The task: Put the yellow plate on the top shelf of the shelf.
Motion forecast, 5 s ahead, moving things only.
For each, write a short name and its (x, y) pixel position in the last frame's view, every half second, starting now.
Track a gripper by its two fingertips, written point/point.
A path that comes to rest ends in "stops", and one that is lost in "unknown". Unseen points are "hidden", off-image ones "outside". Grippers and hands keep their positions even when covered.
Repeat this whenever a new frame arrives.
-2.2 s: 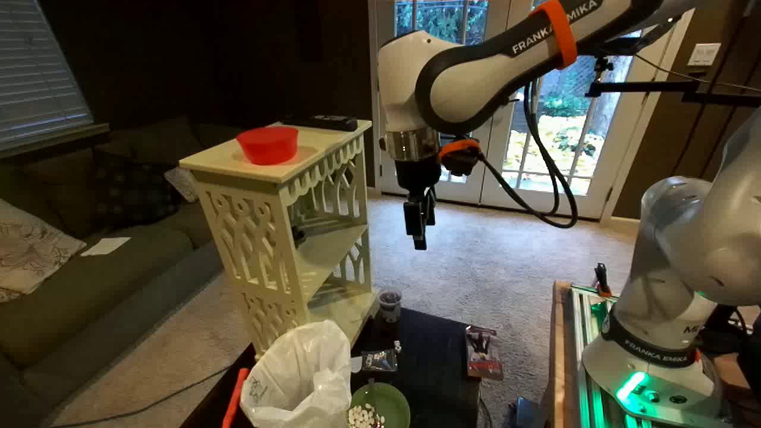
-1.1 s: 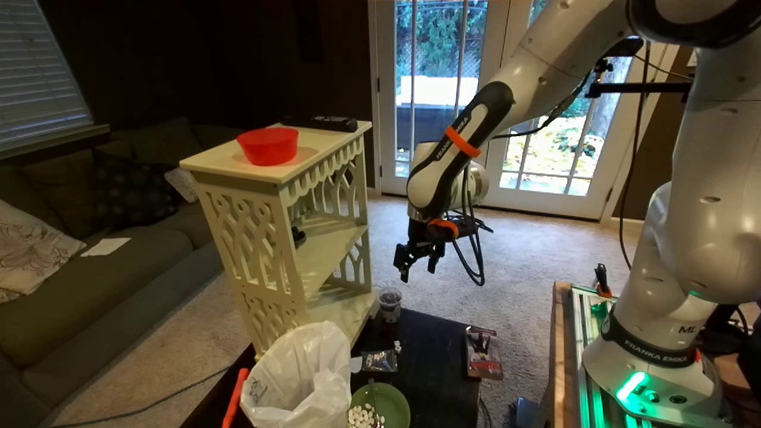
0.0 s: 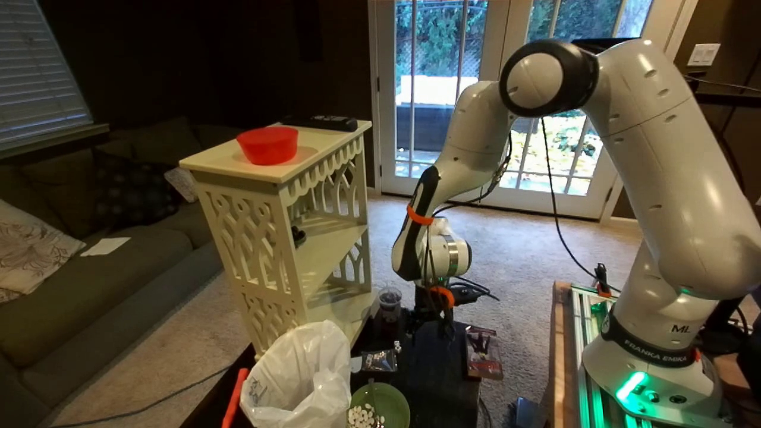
gripper: (440, 336)/(414, 342) (429, 370)/(404, 372) (422, 363)/(396, 364) (444, 390)/(413, 391) (424, 383)/(393, 383) (432, 390)/(402, 388) (432, 403)/(402, 401) (433, 404)/(404, 403) (431, 403)/(402, 403) (432, 409)/(403, 413) (424, 410)/(397, 415)

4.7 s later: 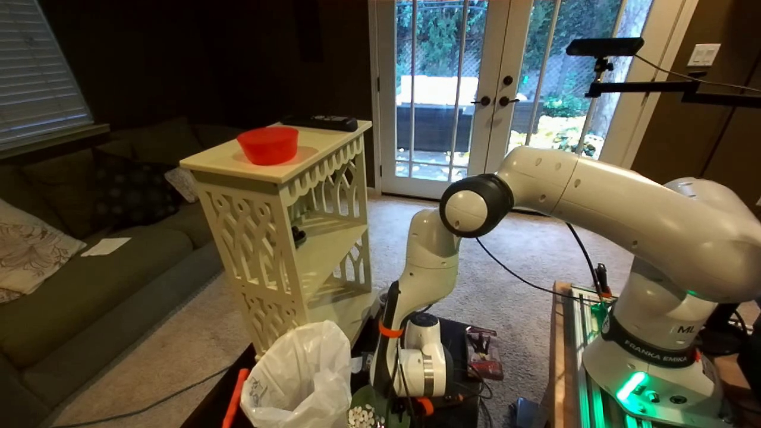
yellow-green plate with white pieces: (378, 411) (378, 411) (377, 412) (376, 409) (385, 401) (396, 389) (400, 387) (399, 384) (396, 373) (398, 360) (395, 348)
metal spoon: (371, 404) (371, 404) (370, 405) (369, 404) (374, 403) (380, 392) (382, 388) (382, 384) (380, 374) (382, 359) (377, 346)
gripper: (429, 411)/(401, 416) (418, 411)/(399, 414) (410, 412)/(405, 413) (405, 405)/(403, 406) (416, 392)/(415, 392) (426, 381)/(425, 381) (431, 383)/(430, 383) (431, 383)/(430, 382) (426, 373)/(424, 373) (435, 355)/(434, 354) (431, 351)/(430, 351)

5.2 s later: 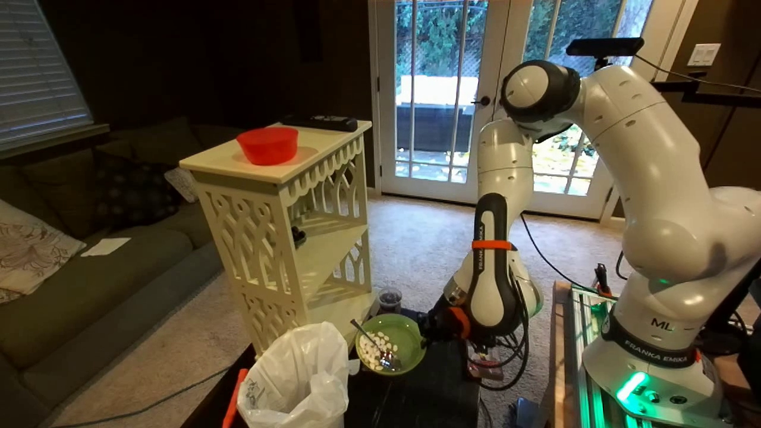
yellow-green plate with white pieces: (391, 344) (382, 319) (379, 292) (382, 279) (386, 263) (381, 247) (372, 233) (360, 242) (338, 238) stops
metal spoon: (373, 342) (365, 317) (365, 292) (369, 279) (374, 263) (370, 245) (364, 232) (359, 239) (340, 235) stops
gripper: (424, 346)/(422, 346) (415, 325)/(413, 324) (411, 299)/(409, 298) (413, 287)/(412, 287) (415, 272)/(414, 272) (410, 260)/(409, 259) (403, 247)/(402, 246) (393, 255)/(392, 254) (372, 245)/(371, 244) (370, 243)/(369, 242) (367, 249)/(366, 248)

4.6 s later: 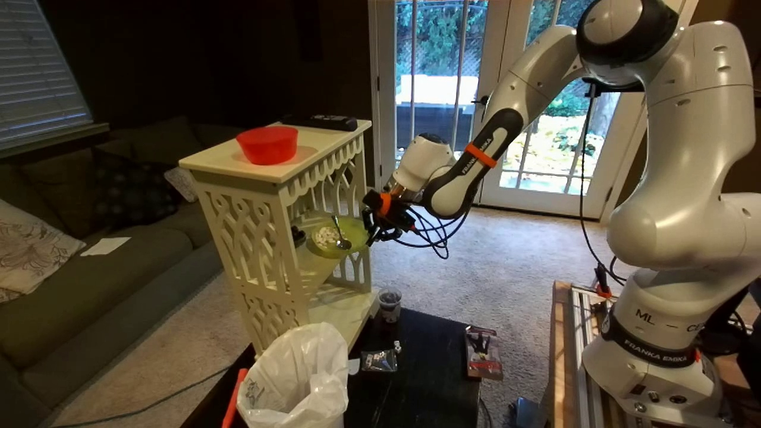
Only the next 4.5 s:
yellow-green plate with white pieces: (337, 237) (334, 239) (328, 234) (323, 228) stops
metal spoon: (339, 234) (337, 238) (330, 231) (324, 225) (328, 231) (322, 238) (321, 237) (320, 232) stops
gripper: (370, 244)/(369, 244) (365, 249)/(364, 248) (356, 245)/(355, 244) (351, 236)/(350, 235) (358, 240)/(357, 240) (350, 247)/(348, 246) (352, 248)/(351, 247) (347, 239)/(346, 238) (351, 240)/(339, 231) (394, 236)/(369, 221)

